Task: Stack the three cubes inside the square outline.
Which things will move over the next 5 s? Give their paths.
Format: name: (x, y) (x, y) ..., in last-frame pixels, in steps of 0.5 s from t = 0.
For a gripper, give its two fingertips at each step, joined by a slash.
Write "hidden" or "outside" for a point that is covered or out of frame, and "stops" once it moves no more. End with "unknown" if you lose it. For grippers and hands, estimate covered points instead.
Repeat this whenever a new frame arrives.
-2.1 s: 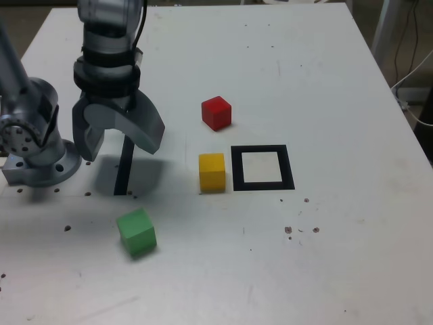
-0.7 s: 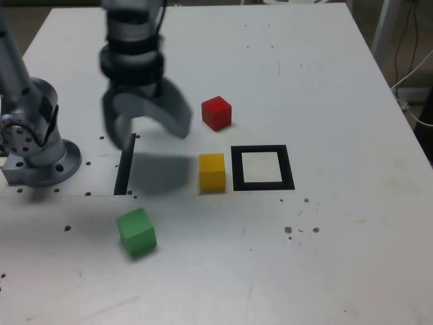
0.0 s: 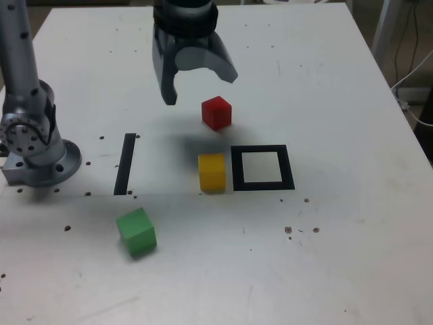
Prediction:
red cube: (216, 113) (216, 113) (217, 113) (218, 113) (219, 113) (223, 116) (247, 135) (257, 156) (260, 156) (262, 156) (264, 158)
gripper: (226, 93)/(171, 95) (235, 102)/(186, 103) (243, 117)/(200, 115) (223, 125)/(204, 123) (216, 125)/(203, 123) (224, 126)/(211, 125) (249, 147)/(234, 145) (258, 169)/(242, 165) (260, 167)/(245, 163) (296, 172)/(243, 160) (297, 173)/(242, 161)

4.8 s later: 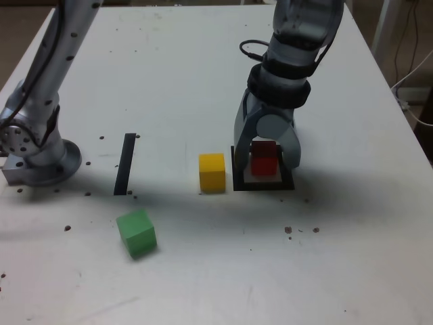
yellow cube: (212, 172) (212, 172) (212, 172) (212, 172) (212, 172) (206, 172) (195, 171) (191, 165) (206, 138) (245, 125) (263, 129)
gripper: (298, 173)/(243, 161) (290, 137)/(233, 129) (251, 126)/(192, 117) (226, 162)/(168, 148) (225, 179)/(171, 163) (214, 194)/(171, 178) (189, 187)/(174, 182) (185, 184)/(174, 180) (198, 153)/(186, 150) (245, 140)/(233, 137) (264, 146)/(252, 143)

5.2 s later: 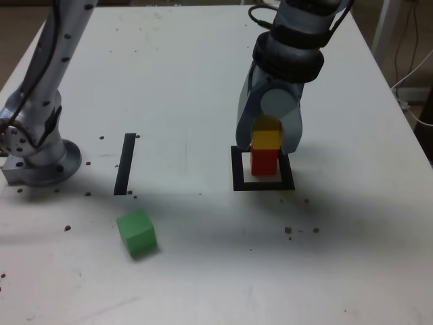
gripper: (263, 147)/(251, 144) (260, 149)/(249, 146) (287, 163)/(246, 150) (298, 169)/(243, 151) (286, 128)/(223, 116) (228, 148)/(163, 130) (178, 184)/(111, 163) (159, 231)/(101, 194) (166, 245)/(122, 202) (149, 258)/(113, 213) (149, 275)/(121, 237)

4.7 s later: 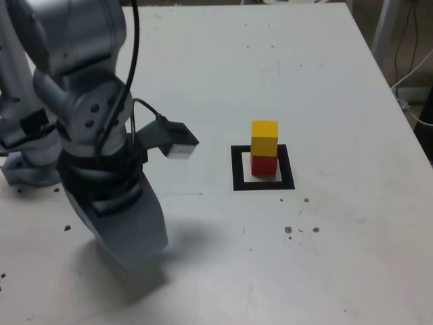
green cube: hidden hidden hidden hidden hidden (223, 107) (245, 112) (267, 116) (265, 119) (268, 120) (269, 121)
gripper: (148, 271)/(115, 225) (141, 261)/(124, 240) (132, 245)/(124, 235) (141, 225)/(132, 216) (188, 146)/(174, 141) (236, 122)/(222, 120) (259, 126)/(246, 124) (269, 134)/(256, 132) (288, 141)/(254, 135) (314, 148)/(251, 138) (285, 99)/(219, 98)

